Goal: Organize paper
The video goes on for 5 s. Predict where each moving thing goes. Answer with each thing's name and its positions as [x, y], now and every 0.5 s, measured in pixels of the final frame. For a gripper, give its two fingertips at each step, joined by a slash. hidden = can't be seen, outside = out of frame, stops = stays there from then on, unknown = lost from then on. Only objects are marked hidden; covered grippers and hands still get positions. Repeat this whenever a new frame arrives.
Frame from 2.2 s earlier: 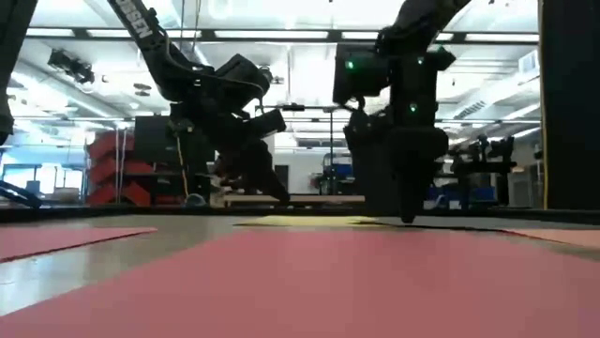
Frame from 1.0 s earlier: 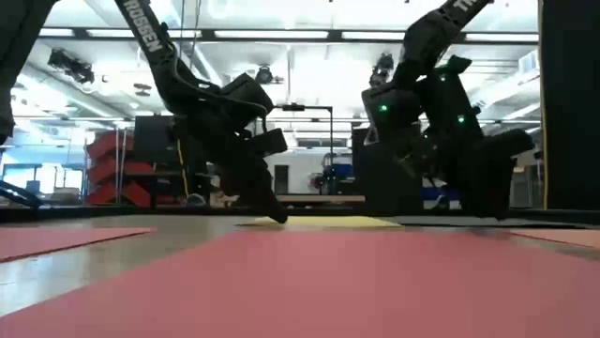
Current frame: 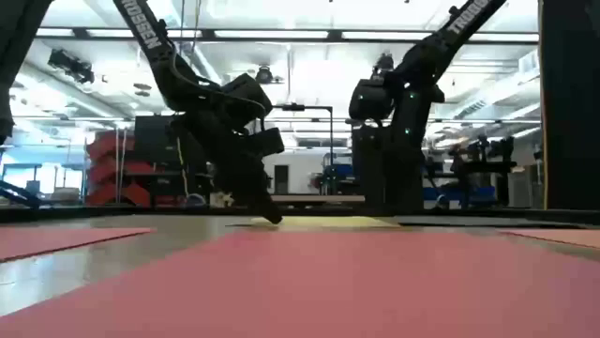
black paper sheet: [475, 221] [476, 221] [488, 221] [496, 221] [493, 221] [490, 221] [490, 221] [490, 221] [489, 221] stops
robot's right gripper: [385, 213]/[385, 212] [392, 220]/[391, 220] [420, 227]/[418, 227] [438, 229]/[435, 228] [439, 222]/[436, 222] [439, 184]/[436, 185] [486, 211]/[480, 212] [498, 236]/[497, 236] [484, 235]/[484, 235] [475, 234]/[475, 234] [468, 232]/[468, 232]

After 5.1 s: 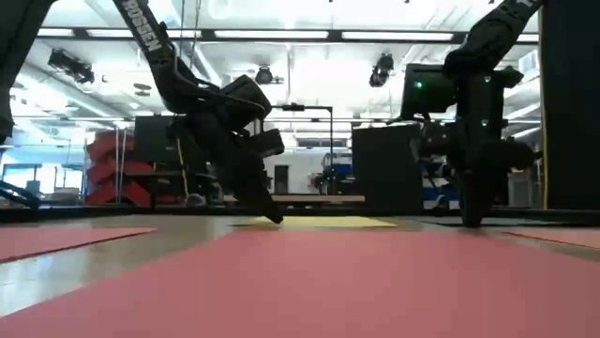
yellow paper sheet: [314, 222] [314, 222] [318, 223] [320, 223] [320, 223] [320, 223] [319, 221] [322, 221] [326, 222] stops
robot's left gripper: [278, 227]/[278, 227] [278, 227]/[278, 227] [290, 213]/[290, 212] [270, 169]/[269, 166] [224, 193]/[222, 192] [219, 232]/[219, 232] [238, 231]/[238, 231] [237, 232]/[237, 232] [237, 229]/[237, 229] [206, 179]/[206, 179] [93, 177]/[93, 177]
robot's right gripper: [468, 232]/[468, 232] [467, 225]/[467, 225] [422, 187]/[422, 187] [390, 167]/[390, 167] [405, 198]/[405, 198] [406, 231]/[406, 231] [393, 224]/[393, 224] [403, 225]/[403, 225] [396, 187]/[396, 187] [312, 93]/[312, 93] [272, 97]/[272, 97]

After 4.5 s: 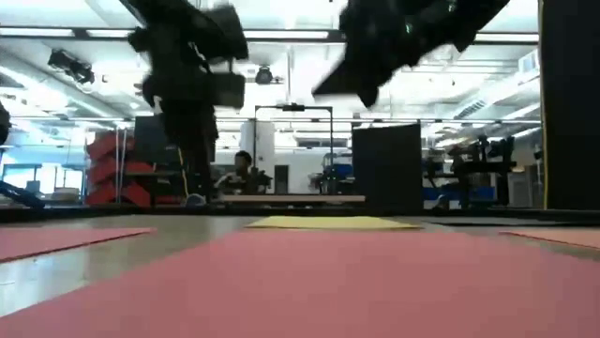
reddish pink paper sheet: [45, 239] [45, 239] [52, 239] [90, 236] [115, 231] [126, 227] stops
salmon paper sheet: [45, 241] [45, 241] [52, 241] [90, 238] [115, 233] [126, 229] stops
robot's left gripper: [206, 179]/[206, 179] [93, 177]/[93, 177] outside [112, 244]/[112, 244] [164, 233]/[164, 233] [176, 227]/[176, 227] [186, 196]/[186, 196] [180, 212]/[180, 211] [184, 165]/[183, 163] [117, 184]/[111, 182] [98, 215]/[64, 215]
robot's right gripper: [312, 93]/[312, 93] [272, 97]/[272, 97] [238, 130]/[239, 131] [264, 157]/[268, 164] [251, 175]/[257, 184] [240, 177]/[247, 187] [239, 173]/[246, 184] [240, 170]/[247, 182] [225, 169]/[230, 181] [230, 183]/[239, 189] [209, 159]/[222, 165]

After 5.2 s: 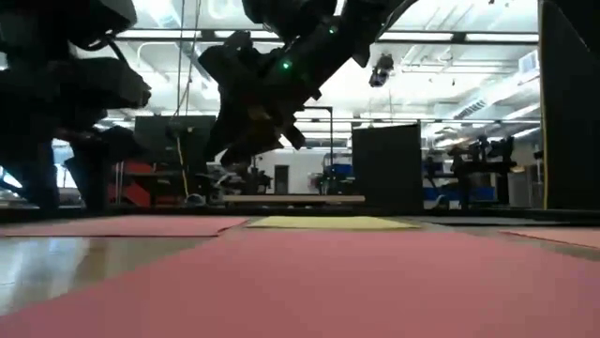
pink paper sheet: [333, 282] [333, 282] [333, 282] [333, 282] [333, 282] [333, 282] [334, 282] [343, 282] [351, 283] [357, 284] [357, 284]
robot's left gripper: [94, 214]/[53, 212] [100, 242]/[63, 249] [99, 240]/[64, 247] [93, 241]/[73, 245] [91, 236]/[71, 238] [87, 229]/[68, 233] [100, 180]/[97, 180] [115, 228]/[115, 228] [121, 238]/[121, 238] [111, 241]/[111, 241] [98, 243]/[98, 243]
robot's right gripper: [206, 156]/[220, 162] [205, 154]/[219, 161] [218, 174]/[229, 182] [212, 170]/[224, 178] [217, 183]/[226, 186] [211, 182]/[223, 185] [207, 177]/[216, 176] [193, 167]/[210, 166] [203, 211]/[225, 210] [229, 230]/[240, 222] [226, 226]/[229, 207]

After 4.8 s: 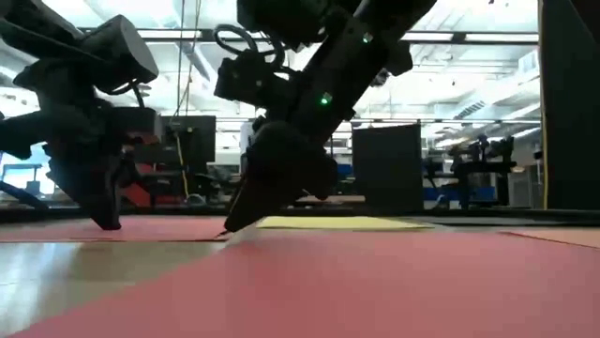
robot's left gripper: [98, 244]/[98, 244] [92, 239]/[92, 239] [89, 213]/[89, 213] [61, 235]/[61, 235] [55, 246]/[55, 246] stops
robot's right gripper: [228, 227]/[231, 209] [226, 226]/[227, 206] [189, 201]/[217, 223] [182, 198]/[222, 230] [188, 203]/[225, 233] [208, 219]/[246, 247] [189, 202]/[224, 232] [207, 217]/[244, 244] [196, 207]/[232, 235] [206, 216]/[242, 242] [206, 216]/[241, 241]

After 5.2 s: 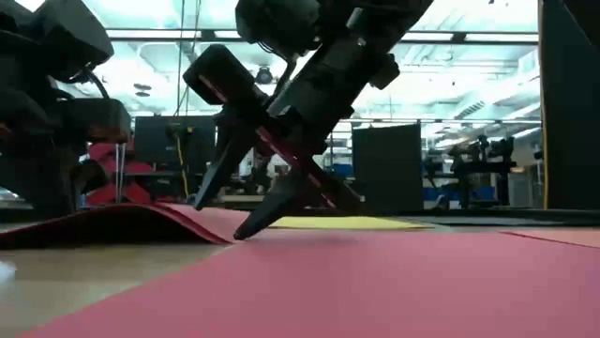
reddish pink paper sheet: [113, 219] [111, 205] [120, 197] [118, 192] [114, 187] [116, 184] [140, 191] [144, 211] [140, 207] [120, 197] [85, 157]
salmon paper sheet: [114, 223] [128, 231] [131, 233] [131, 233] [131, 233] [131, 233] [127, 233] [127, 233] [127, 233] [126, 233] [121, 233]
robot's left gripper: [60, 244]/[60, 244] [58, 245]/[58, 245] [59, 244]/[59, 244] [59, 244]/[59, 244] [59, 244]/[59, 244] [57, 244]/[57, 244] [51, 246]/[51, 246] [51, 246]/[51, 246] [55, 246]/[55, 246] [68, 217]/[64, 217] [115, 138]/[111, 134]
robot's right gripper: [199, 211]/[234, 237] [178, 189]/[211, 219] [179, 181]/[207, 207] [193, 185]/[217, 205] [164, 146]/[184, 172] [167, 140]/[185, 170] [166, 136]/[183, 167] [192, 175]/[213, 201] [195, 180]/[198, 185] [173, 150]/[173, 150] [161, 98]/[161, 98]

